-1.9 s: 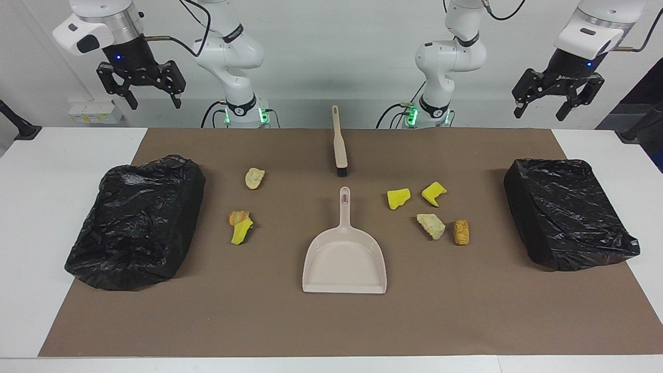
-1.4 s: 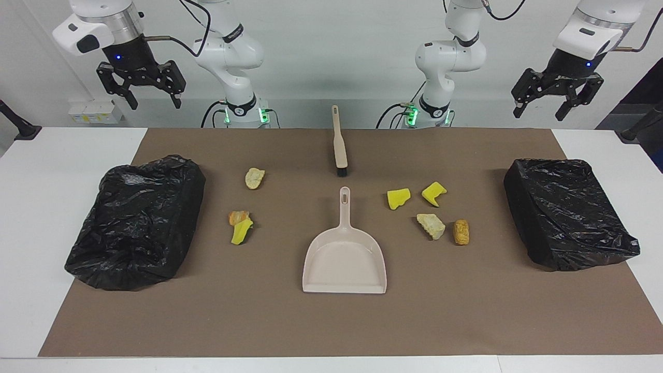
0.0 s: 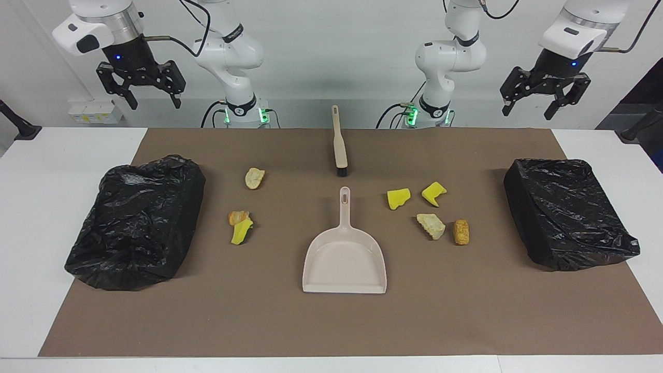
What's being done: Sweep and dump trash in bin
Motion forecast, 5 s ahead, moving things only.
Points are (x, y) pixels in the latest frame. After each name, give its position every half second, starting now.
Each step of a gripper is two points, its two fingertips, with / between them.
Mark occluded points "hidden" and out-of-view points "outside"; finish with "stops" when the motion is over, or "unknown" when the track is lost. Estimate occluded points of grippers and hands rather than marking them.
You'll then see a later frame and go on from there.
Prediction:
beige dustpan: (345, 254) (345, 254) (345, 254) (345, 254) (345, 254) (345, 254) (345, 254) (345, 254) (344, 254) (333, 251) (327, 231)
beige hand brush with black bristles: (339, 144) (339, 144) (339, 144) (339, 144) (339, 144) (339, 144) hidden hidden hidden (378, 165) (418, 176)
robot's left gripper: (508, 113)/(547, 117) (454, 108)/(490, 114) (380, 114)/(411, 117) (352, 116)/(380, 117) (327, 123)/(351, 124) (325, 120)/(348, 120) (326, 120)/(345, 121) (332, 123)/(342, 123) (336, 126)/(343, 126) (365, 140)/(372, 139) (402, 154)/(409, 152)
robot's right gripper: (137, 107)/(177, 106) (148, 108)/(187, 107) (167, 126)/(204, 122) (226, 168)/(262, 163) (292, 191)/(325, 188) (313, 204)/(345, 202) (329, 213)/(359, 212) (327, 213)/(356, 213) (333, 212)/(348, 212) (330, 209)/(340, 209) (289, 189)/(298, 184)

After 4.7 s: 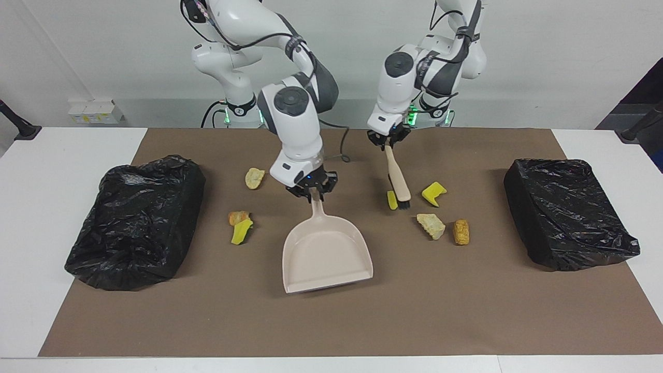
beige dustpan: (325, 248) (328, 220) (332, 198) (336, 194) (340, 198) (343, 201) (344, 202) (344, 203) (340, 201) stops
beige hand brush with black bristles: (396, 174) (434, 177) (455, 176) (445, 180) (419, 183) (387, 179) (380, 182) (413, 197) (462, 215) (484, 224) (445, 213)
yellow and green sponge chunk: (398, 198) (398, 198) (398, 198) (398, 198) (386, 199) (359, 199) (339, 200) (337, 201) (333, 199) stops
notched yellow and green sponge piece: (433, 193) (433, 193) (433, 193) (428, 193) (404, 191) (370, 188) (350, 187) (349, 190) (345, 188) stops
pale bread wedge: (431, 225) (431, 225) (431, 225) (431, 225) (431, 225) (431, 225) (431, 225) (431, 225) (431, 225) (429, 225) (413, 219)
golden-brown nugget: (461, 232) (461, 232) (461, 232) (461, 232) (461, 232) (461, 232) (461, 232) (461, 232) (461, 232) (456, 231) (432, 224)
robot's left gripper: (381, 149)/(388, 148) (413, 152)/(420, 150) (435, 151)/(441, 148) (427, 155)/(434, 153) (412, 156)/(419, 156) (377, 150)/(384, 151) (364, 152)/(371, 153) (407, 170)/(414, 170) (467, 190)/(475, 190) (478, 192)/(486, 193) (441, 181)/(448, 182)
robot's right gripper: (312, 202)/(322, 200) (286, 182)/(294, 175) (291, 177)/(295, 169) (296, 180)/(299, 172) (299, 188)/(302, 180) (305, 192)/(307, 184) (305, 192)/(307, 184) (304, 193)/(307, 185) (298, 192)/(301, 184) stops

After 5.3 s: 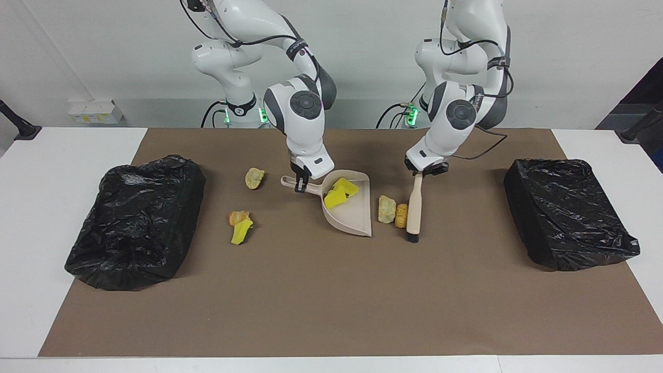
beige dustpan: (342, 200) (342, 200) (338, 202) (330, 202) (306, 195) (267, 185) (211, 182) (153, 180) (103, 175) (74, 166) (77, 161)
beige hand brush with black bristles: (415, 204) (370, 193) (371, 191) (383, 192) (380, 181) (350, 158) (340, 144) stops
yellow and green sponge chunk: (335, 198) (331, 195) (327, 196) (318, 196) (292, 192) (251, 183) (193, 179) (137, 175) (99, 169) (116, 180) (152, 198)
notched yellow and green sponge piece: (346, 187) (338, 184) (343, 183) (334, 181) (307, 175) (267, 165) (212, 162) (161, 164) (132, 168) (143, 179) (152, 182)
pale bread wedge: (386, 209) (344, 198) (338, 197) (331, 196) (305, 190) (264, 182) (208, 178) (153, 178) (115, 173) (118, 176) (127, 187)
golden-brown nugget: (402, 216) (356, 201) (348, 198) (339, 198) (316, 190) (277, 180) (222, 177) (167, 178) (129, 180) (128, 192) (135, 203)
robot's left gripper: (414, 175)/(421, 176) (373, 163)/(380, 165) (366, 162)/(373, 162) (375, 164)/(382, 163) (365, 155)/(372, 154) (337, 133)/(343, 133) (332, 123)/(338, 123) (331, 126)/(338, 125) (332, 132)/(355, 131) (365, 139)/(395, 140) (432, 129)/(469, 133)
robot's right gripper: (302, 193)/(304, 185) (302, 193)/(304, 185) (298, 195)/(300, 187) (290, 196)/(292, 188) (259, 196)/(260, 186) (214, 186)/(216, 176) (155, 182)/(158, 172) (91, 175)/(95, 165) (35, 156)/(42, 147) (11, 141)/(18, 131) outside/(0, 108)

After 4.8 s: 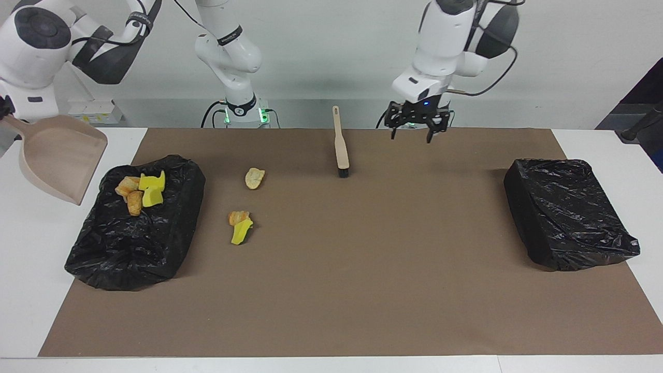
beige dustpan: (59, 154) (102, 169) (182, 194) (248, 213) (291, 231) (328, 245) (337, 250) stops
robot's left gripper: (397, 137)/(430, 141) (473, 112)/(512, 116) (487, 111)/(529, 117) (489, 108)/(530, 113) (491, 103)/(533, 109) (492, 103)/(533, 109) (492, 103)/(533, 109) (490, 112)/(531, 118) (429, 156)/(466, 164) (358, 183)/(391, 190) (332, 199)/(362, 205)
robot's right gripper: outside (32, 138)/(39, 129) (126, 162)/(135, 155) (216, 170)/(226, 165) (277, 182)/(287, 180) (322, 199)/(332, 199) (325, 203)/(346, 203) (320, 162)/(349, 161) (327, 131)/(353, 128) (324, 120)/(348, 116) (330, 126)/(348, 123)

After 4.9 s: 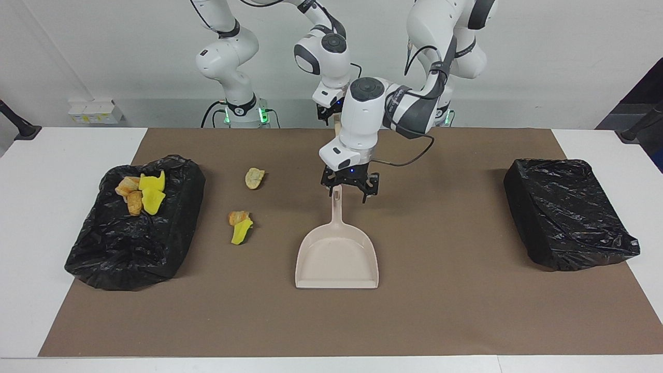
beige dustpan: (337, 250) (337, 250) (335, 251) (334, 254) (342, 250) (354, 238) (358, 227) (354, 215) (352, 208) stops
beige hand brush with black bristles: (340, 145) hidden hidden hidden (291, 153) (256, 157) (249, 163) (262, 181) (291, 196) (274, 199) (235, 203)
pale rounded bread piece: (254, 178) (254, 178) (254, 178) (254, 178) (254, 178) (253, 178) (257, 180) (272, 196) (301, 212) (299, 215) (295, 216)
robot's left gripper: (332, 195)/(363, 200) (324, 207)/(353, 211) (328, 213)/(347, 215) (333, 214)/(342, 215) (354, 210)/(363, 213) (374, 200)/(382, 206) (390, 197)/(395, 204) (387, 192)/(391, 199) stops
robot's right gripper: (327, 124)/(349, 120) (334, 128)/(344, 126) (336, 128)/(343, 127) (326, 129)/(333, 129) (296, 130)/(303, 132) (263, 131)/(269, 134) (258, 136)/(264, 139) (277, 154)/(283, 157) (297, 168)/(304, 169) (282, 166)/(290, 166) (234, 172)/(242, 173)

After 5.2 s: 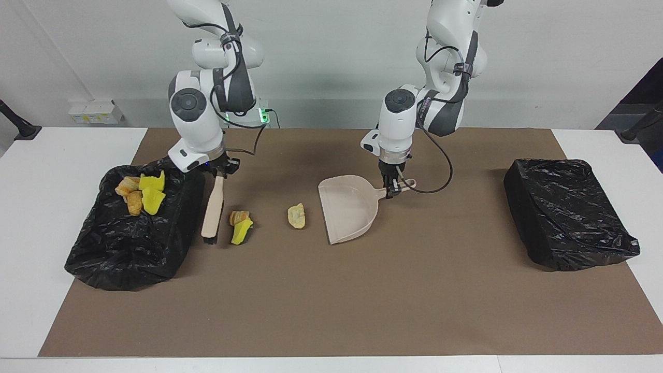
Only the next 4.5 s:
beige dustpan: (351, 205) (351, 205) (352, 204) (355, 204) (379, 203) (446, 192) (524, 183) (597, 181) (619, 177) (631, 172)
beige hand brush with black bristles: (214, 206) (235, 209) (291, 204) (330, 191) (312, 186) (315, 176) (337, 163) (342, 159) stops
pale rounded bread piece: (296, 216) (303, 215) (323, 211) (361, 196) (384, 196) (450, 185) (524, 174) (590, 171) (591, 178) (563, 203)
orange-brown croissant piece: (239, 218) (250, 217) (308, 213) (350, 202) (368, 201) (433, 189) (508, 181) (575, 181) (589, 176) (575, 178)
narrow yellow sponge piece: (241, 231) (250, 231) (311, 229) (353, 219) (374, 217) (443, 206) (525, 197) (601, 194) (618, 191) (627, 187)
robot's left gripper: (386, 191)/(389, 198) (386, 190)/(389, 198) (387, 190)/(390, 197) (387, 190)/(390, 197) (408, 193)/(411, 201) (490, 177)/(494, 185) (577, 159)/(585, 166) (637, 149)/(648, 155) outside outside
robot's right gripper: (216, 176)/(225, 176) (231, 184)/(239, 183) (284, 181)/(291, 179) (323, 168)/(330, 165) (298, 158)/(306, 156) (307, 147)/(314, 146) (335, 137)/(342, 137) (335, 140)/(342, 139) (324, 130)/(350, 130) (298, 122)/(329, 120)

